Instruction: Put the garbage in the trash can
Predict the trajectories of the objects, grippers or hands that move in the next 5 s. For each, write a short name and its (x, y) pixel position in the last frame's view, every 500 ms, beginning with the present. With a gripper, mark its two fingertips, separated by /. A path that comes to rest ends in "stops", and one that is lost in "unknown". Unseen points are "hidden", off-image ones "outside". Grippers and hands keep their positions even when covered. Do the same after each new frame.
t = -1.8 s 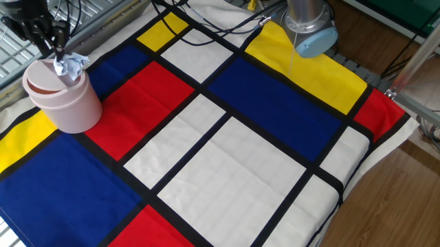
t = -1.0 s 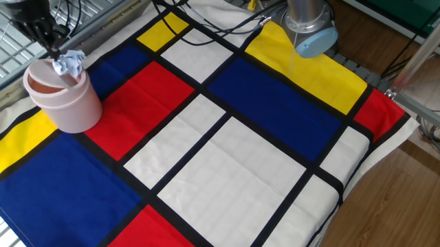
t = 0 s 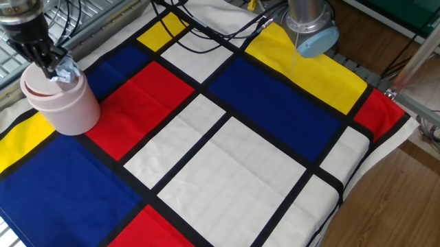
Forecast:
gripper: (52, 77)/(51, 77) (51, 80)/(51, 79) (52, 76)/(52, 76) (49, 65)/(49, 65) (50, 60)/(48, 59) (55, 61)/(54, 61) (59, 65)/(59, 65) (60, 66)/(60, 66) (62, 72)/(62, 72) (65, 82)/(65, 82) (62, 80)/(61, 80)

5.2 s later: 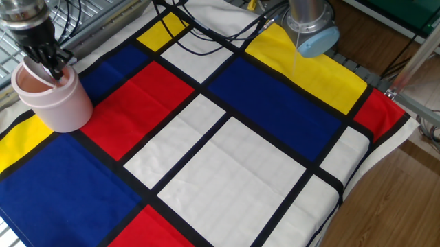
crumpled paper ball: (55, 69) (53, 65) (53, 63) stops
gripper: (59, 76)/(58, 76) (54, 70)/(54, 70) (52, 67)/(50, 66) (50, 65)/(48, 64) (47, 60)/(45, 59) (51, 56)/(42, 53) (55, 52)/(35, 48) (64, 52)/(34, 48) (65, 51)/(34, 49) (64, 51)/(35, 49) (59, 54)/(36, 51)

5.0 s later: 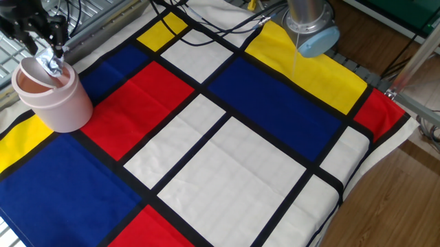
gripper: (59, 54)/(36, 51) (53, 57)/(33, 53) (49, 60)/(29, 54) (45, 60)/(27, 54) (36, 70)/(18, 65) (27, 85)/(8, 81) (32, 93)/(10, 90) (43, 96)/(19, 95) (36, 97)/(32, 97) (35, 97)/(24, 95) (29, 96)/(17, 93)

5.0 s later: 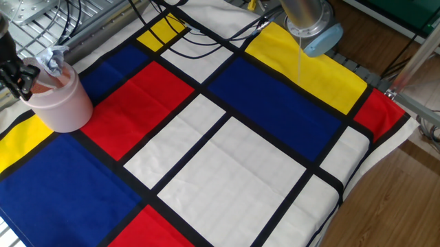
crumpled paper ball: (52, 60) (52, 60) (52, 60) (52, 60) (52, 60) (52, 60) (53, 59) (54, 55) (64, 74) (66, 85) (60, 89)
pink swing-lid trash can: (54, 95) (54, 95) (54, 95) (54, 95) (54, 95) (54, 95) (54, 95) (56, 93) (61, 99) (62, 103) (58, 104)
gripper: (28, 96)/(17, 94) (37, 93)/(17, 90) (33, 87)/(12, 86) (31, 86)/(10, 87) (29, 88)/(7, 90) (26, 89)/(4, 92) (26, 86)/(4, 89) (26, 84)/(8, 88) (26, 87)/(17, 89) (22, 90)/(22, 90) (19, 87)/(18, 87)

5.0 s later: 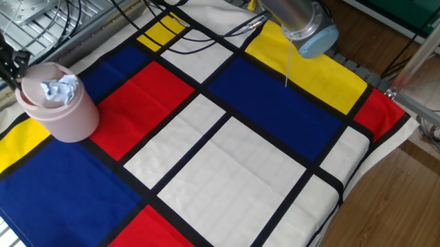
crumpled paper ball: (60, 89) (47, 89) (45, 83) (44, 80) (47, 81) (49, 79) (53, 79) (57, 78) stops
pink swing-lid trash can: (58, 104) (52, 101) (48, 92) (48, 89) (52, 90) (55, 88) (59, 88) (63, 88) stops
gripper: (18, 87)/(18, 87) (15, 77)/(15, 77) (15, 65)/(14, 65) (18, 62)/(17, 61) (22, 61)/(22, 61) (26, 58)/(26, 58) (30, 57)/(30, 57) (40, 62)/(32, 56) (42, 59)/(31, 52) (41, 55)/(30, 49) (38, 49)/(28, 43)

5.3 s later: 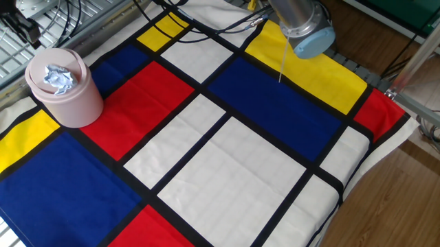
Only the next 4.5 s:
gripper: (36, 46)/(26, 40) (29, 41)/(23, 38) (30, 50)/(29, 50) (36, 69)/(36, 68) (38, 86)/(38, 85) (46, 93)/(46, 93) (49, 92)/(49, 92) (54, 85)/(54, 85) (57, 79)/(57, 79) (61, 84)/(60, 84)

